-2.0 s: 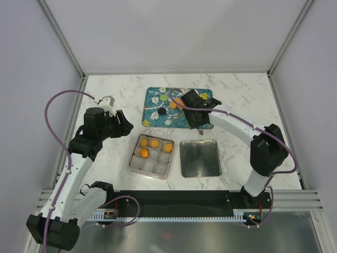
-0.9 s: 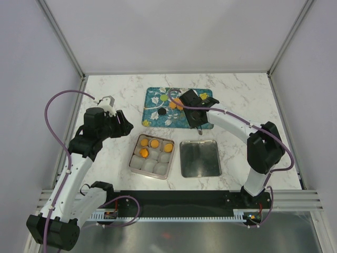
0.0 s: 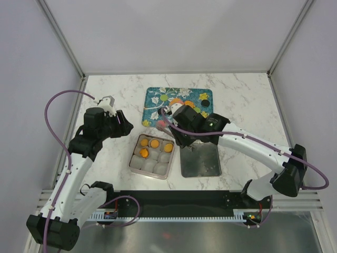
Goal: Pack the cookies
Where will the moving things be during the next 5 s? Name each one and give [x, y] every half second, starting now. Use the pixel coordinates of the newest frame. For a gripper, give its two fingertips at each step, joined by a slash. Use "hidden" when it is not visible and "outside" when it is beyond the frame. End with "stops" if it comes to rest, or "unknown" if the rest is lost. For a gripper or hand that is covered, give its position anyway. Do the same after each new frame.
pink cookie: [161, 125] [151, 150] [152, 151] [154, 153] stops
green cookie: [196, 111] [196, 111] [196, 111] [196, 111] [196, 111] hidden [196, 111] [196, 110] [194, 109] [172, 120] [157, 141]
metal tongs: [175, 138] [168, 159] [169, 160] [170, 160] [175, 154] [201, 124] [203, 120] [204, 121] [203, 121] [186, 133] [177, 153]
robot's right gripper: [178, 142]/[183, 139] [170, 165]/[174, 160] [171, 167]/[176, 162] [171, 169]/[177, 162] [172, 164]/[178, 158] [201, 128]/[210, 126] [202, 128]/[211, 125] [203, 127]/[209, 126] [205, 124]/[211, 123] [188, 136]/[193, 133] [178, 163]/[182, 159]

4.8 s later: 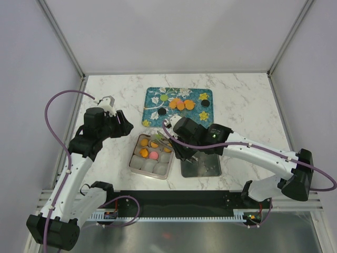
green cookie: [156, 137] [160, 150] [163, 155] [163, 155] [163, 155] [164, 155] [163, 156] stops
metal tongs: [175, 149] [179, 161] [181, 166] [182, 166] [182, 166] [182, 165] [181, 165] [180, 162] [183, 145] [221, 120] [242, 109]
robot's right gripper: [177, 156]/[182, 151] [180, 170]/[185, 166] [182, 171]/[186, 167] [183, 172]/[187, 167] [183, 172]/[188, 167] [183, 172]/[188, 166] [182, 171]/[188, 165] [181, 171]/[187, 164] [185, 149]/[192, 144] [229, 110]/[237, 112] [235, 116]/[245, 120]

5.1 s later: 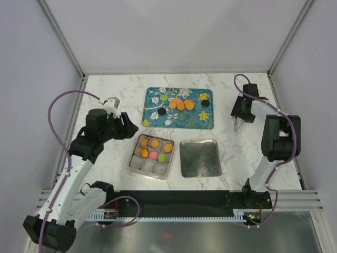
tin lid with bunny picture: [200, 159] [200, 159] [200, 159] [200, 158] [199, 156] [198, 147] [190, 138] [173, 137] [164, 133] [165, 128] [166, 125]
robot's left gripper: [129, 128]/[138, 128] [129, 128]/[138, 128] [128, 128]/[137, 128] [128, 128]/[138, 128] [128, 128]/[138, 128] [129, 129]/[139, 129] [139, 131]/[151, 132] [150, 133]/[159, 133] [155, 132]/[156, 132] [157, 122]/[158, 121] [156, 123]/[156, 122]
robot's right gripper: [234, 117]/[246, 121] [235, 115]/[251, 121] [217, 144]/[227, 146] [215, 149]/[223, 151] [217, 151]/[220, 151] [219, 142]/[219, 142] [213, 127]/[213, 127] [192, 125]/[192, 125] [181, 123]/[186, 123] [168, 141]/[183, 131] [164, 154]/[175, 140]

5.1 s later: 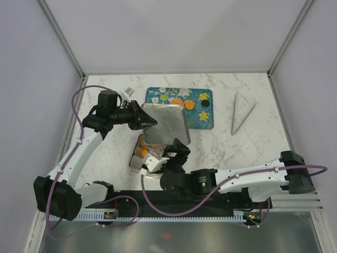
pink cookie: [154, 155] [154, 155] [154, 155] hidden [154, 155] [154, 155] [158, 156] [166, 157] hidden hidden hidden
green cookie: [163, 158] hidden hidden hidden [163, 158] [163, 158] [167, 158] [176, 158] [177, 158] hidden hidden
tin lid with bunny picture: [166, 124] [165, 128] [166, 127] [167, 128] [166, 130] [165, 132] [167, 133] [169, 132] [168, 138] [167, 146] [165, 150]
square cookie tin with paper cups: [152, 157] [152, 157] [152, 157] [152, 157] [152, 157] [152, 157] [157, 157] [166, 158] stops
robot's left gripper: [156, 123]/[157, 122] [155, 127]/[156, 126] [152, 129]/[157, 122] [141, 119]/[148, 109] [124, 120]/[131, 112] [123, 148]/[123, 148] [133, 157]/[133, 157] [145, 159]/[145, 159] [134, 148]/[135, 147] [130, 145]/[141, 136] [138, 150]/[149, 144]
robot's right gripper: [165, 151]/[175, 138] [164, 145]/[169, 138] [165, 140]/[166, 139] [169, 140]/[170, 139] [177, 126]/[179, 125] [169, 136]/[170, 136] [174, 131]/[174, 131] [177, 130]/[178, 130] [177, 136]/[177, 136] [177, 143]/[177, 144] [174, 145]/[174, 146]

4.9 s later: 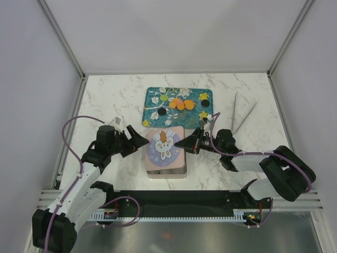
tin lid with bunny picture: [165, 149] [165, 153] [166, 154] [169, 154] [171, 154] [174, 154] [174, 155] stops
square cookie tin with paper cups: [167, 158] [167, 158] [168, 158] [170, 158] [173, 158] [174, 158] stops
robot's left gripper: [137, 148]/[148, 141] [140, 154]/[150, 148] [143, 156]/[153, 150] [143, 159]/[153, 153] [145, 158]/[156, 153] [147, 157]/[158, 153] [149, 156]/[160, 153] [152, 155]/[164, 151] [154, 154]/[166, 151] stops
robot's right gripper: [175, 145]/[175, 146] [174, 148]/[175, 149] [175, 150]/[176, 151] [179, 150]/[179, 151] [185, 146]/[186, 149] [193, 148]/[194, 151] [198, 148]/[202, 152] [191, 153]/[200, 156] [191, 152]/[199, 154] stops

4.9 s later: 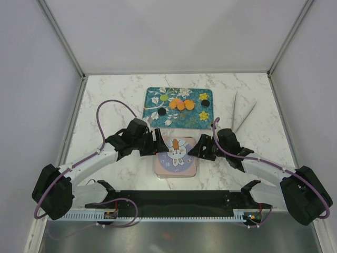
robot's left gripper: [156, 153]/[168, 150] [157, 153]/[169, 149] [157, 153]/[169, 150] [155, 152]/[167, 149] [151, 152]/[164, 149] [154, 158]/[166, 155] [156, 159]/[166, 156] [158, 159]/[165, 156] [159, 159]/[166, 156] [159, 159]/[166, 156] [150, 161]/[160, 158]
robot's right gripper: [188, 153]/[197, 156] [188, 153]/[196, 155] [188, 148]/[198, 150] [188, 144]/[198, 145] [188, 146]/[198, 147] [183, 149]/[194, 149] [181, 149]/[193, 148] [180, 147]/[193, 146] [182, 146]/[193, 146] [181, 146]/[192, 145] [169, 141]/[181, 139]

